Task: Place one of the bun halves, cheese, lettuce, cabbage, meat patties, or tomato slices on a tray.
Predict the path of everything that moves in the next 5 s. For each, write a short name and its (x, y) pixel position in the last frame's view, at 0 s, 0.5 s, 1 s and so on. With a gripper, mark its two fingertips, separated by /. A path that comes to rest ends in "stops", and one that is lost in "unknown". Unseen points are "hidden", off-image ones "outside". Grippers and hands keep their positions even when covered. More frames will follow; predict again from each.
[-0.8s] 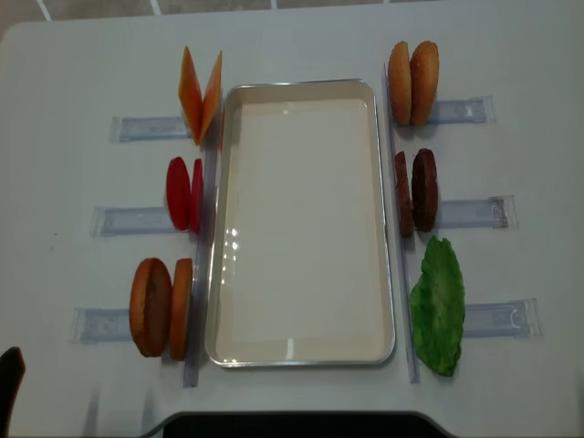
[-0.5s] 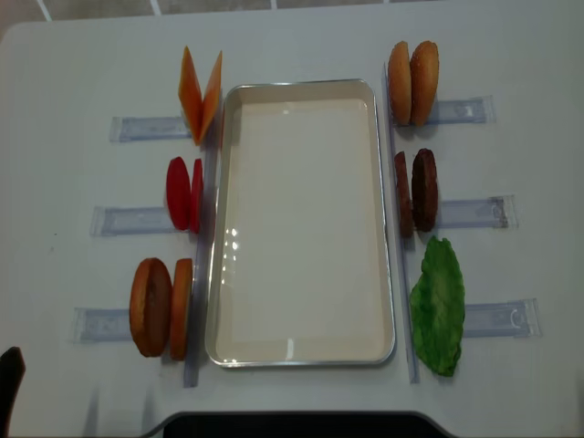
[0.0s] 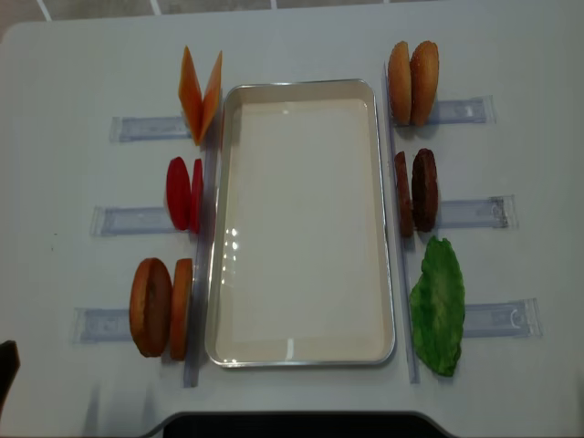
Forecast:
flat bun half with pale cut face: (182, 308) (182, 308) (182, 308) (182, 308) (182, 308) (182, 308) (180, 308) (183, 293) (225, 262) (269, 243) (292, 261)
robot's left gripper: outside/(14, 301) outside/(33, 240) (27, 236)/(91, 225) (116, 242)/(180, 231) (145, 260)/(209, 256) (165, 267)/(226, 264) (171, 282)/(206, 282) (171, 283)/(185, 284) (226, 229)/(240, 227) (264, 225)/(274, 223) (292, 242)/(301, 240)

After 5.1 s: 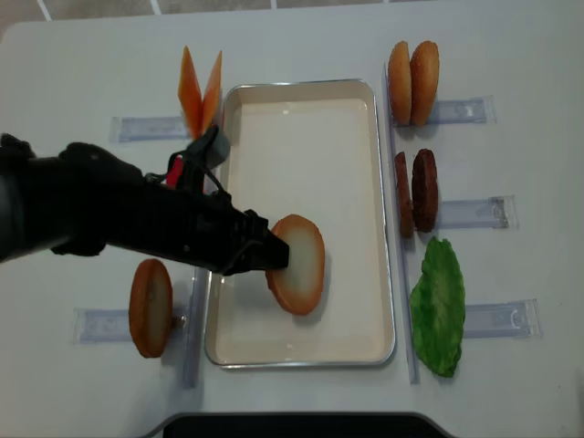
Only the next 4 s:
flat bun half with pale cut face: (296, 265) (299, 266) (303, 267) (293, 274) (288, 278) stops
robot's left gripper: (293, 247)/(302, 245) (296, 250)/(305, 248) (300, 252)/(308, 250) (269, 264)/(304, 258) (253, 219)/(295, 213) (103, 200)/(153, 202) (1, 253)/(63, 255) outside/(54, 322) outside/(21, 303)

